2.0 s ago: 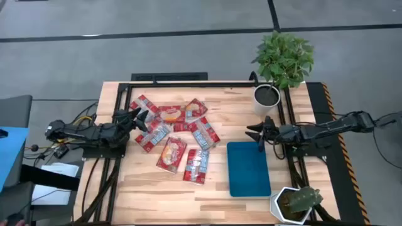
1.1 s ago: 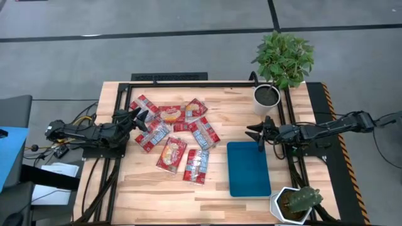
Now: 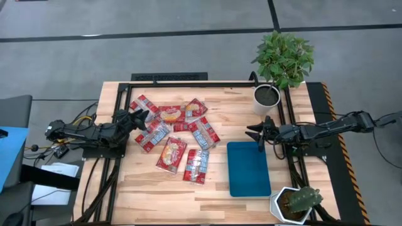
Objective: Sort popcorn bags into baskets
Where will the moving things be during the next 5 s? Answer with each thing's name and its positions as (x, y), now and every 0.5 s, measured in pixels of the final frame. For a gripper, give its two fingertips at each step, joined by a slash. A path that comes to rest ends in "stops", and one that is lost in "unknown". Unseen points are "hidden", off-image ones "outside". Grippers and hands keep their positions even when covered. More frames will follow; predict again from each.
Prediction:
red popcorn bag: (204, 133) (204, 133) (204, 133) (204, 133) (204, 132) (205, 128) (242, 149) (249, 178) (248, 180) (247, 182) (247, 184)
robot's left gripper: (143, 108)/(148, 110) (144, 109)/(147, 109) (140, 98)/(132, 98) (153, 102)/(160, 110) (137, 96)/(145, 102) (142, 103)/(149, 108) (145, 106)/(153, 110) (148, 108)/(156, 113) (149, 110)/(157, 115) stops
robot's right gripper: (245, 132)/(246, 127) (246, 125)/(245, 124) (262, 115)/(258, 110) (220, 133)/(223, 126) (204, 137)/(212, 131) (208, 129)/(208, 129) (247, 148)/(247, 148) (253, 175)/(253, 173) (255, 173)/(254, 158) (211, 156)/(210, 142) (200, 165)/(195, 153)

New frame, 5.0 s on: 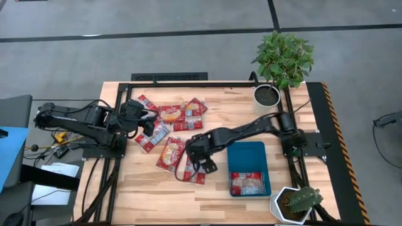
red popcorn bag: (196, 166) (195, 162) (199, 151) (228, 152) (243, 157) (246, 160) stops
red popcorn bag: (187, 122) (187, 122) (187, 122) (187, 122) (187, 122) (187, 122) (187, 122) (187, 122) (187, 122) (195, 124) (219, 149)
robot's right gripper: (200, 165)/(195, 153) (202, 159)/(201, 156) (203, 144)/(203, 144) (240, 148)/(240, 147) (253, 156)/(253, 156) (243, 156)/(250, 150) (196, 124)/(202, 114) (192, 123)/(194, 113) (197, 126)/(198, 123) (203, 122)/(203, 122) (231, 146)/(231, 146)

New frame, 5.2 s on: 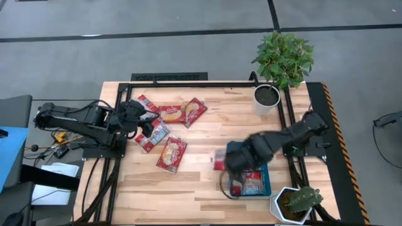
red popcorn bag: (230, 161) (246, 175) (247, 181) stops
red popcorn bag: (171, 114) (171, 114) (171, 114) (171, 114) (171, 114) (171, 115) (178, 115) (198, 125) (223, 137) (243, 152) (246, 159)
red popcorn bag: (192, 113) (192, 113) (192, 113) (192, 113) (192, 113) (192, 113) (196, 114) (200, 114) (203, 116) stops
robot's right gripper: (242, 159)/(242, 159) (259, 180)/(259, 179) (254, 183)/(255, 180) (233, 163)/(234, 151) (191, 131)/(192, 120) (175, 121)/(178, 112) (184, 123)/(185, 121) (194, 118)/(194, 118) (217, 135)/(217, 135) (254, 155)/(255, 154) (254, 165)/(254, 162)

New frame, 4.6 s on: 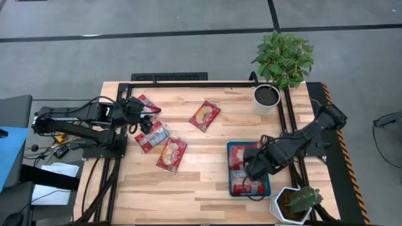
red popcorn bag: (246, 155) (246, 160) (246, 164) stops
red popcorn bag: (205, 116) (205, 116) (205, 116) (205, 116) (205, 116) (210, 121) (232, 144) (246, 161) stops
robot's right gripper: (257, 157)/(257, 157) (253, 166)/(254, 161) (224, 146)/(226, 134) (197, 123)/(200, 113) (204, 126)/(206, 123) (208, 127)/(208, 127) (243, 155)/(243, 155) (239, 162)/(241, 162) (231, 159)/(238, 155) (184, 146)/(187, 136) (178, 149)/(180, 140)

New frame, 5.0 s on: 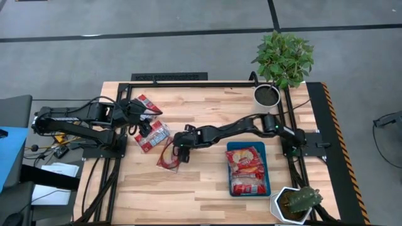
red popcorn bag: (171, 154) (187, 147) (205, 143) (229, 164) (244, 181) (247, 182) stops
robot's left gripper: (146, 111)/(153, 119) (146, 111)/(152, 118) (146, 110)/(153, 118) (146, 110)/(153, 118) (148, 107)/(155, 115) (146, 103)/(154, 110) stops
robot's right gripper: (178, 149)/(180, 140) (187, 142)/(187, 142) (207, 138)/(207, 138) (235, 162)/(235, 162) (256, 183)/(257, 183) (259, 184)/(263, 183) (244, 184)/(250, 179) (243, 188)/(247, 184) (245, 185)/(248, 182) (239, 179)/(242, 175) (236, 164)/(238, 161)

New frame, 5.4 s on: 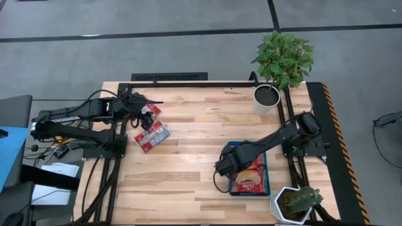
red popcorn bag: (153, 136) (153, 136) (155, 135) (169, 139) (178, 144) (182, 149) (187, 151) stops
robot's left gripper: (147, 104)/(154, 112) (149, 125)/(155, 132) (146, 133)/(152, 138) (164, 140)/(165, 140) (176, 141)/(176, 141) (180, 145)/(180, 145) (183, 145)/(183, 145) (170, 133)/(170, 133) (156, 120)/(156, 120) stops
robot's right gripper: (238, 162)/(240, 159) (231, 154)/(234, 150) (230, 153)/(235, 146) (214, 139)/(218, 133) (191, 135)/(193, 128) (187, 143)/(188, 134) (188, 142)/(188, 132) (187, 148)/(187, 137) (188, 147)/(188, 137) (189, 148)/(190, 138) (190, 149)/(190, 141)

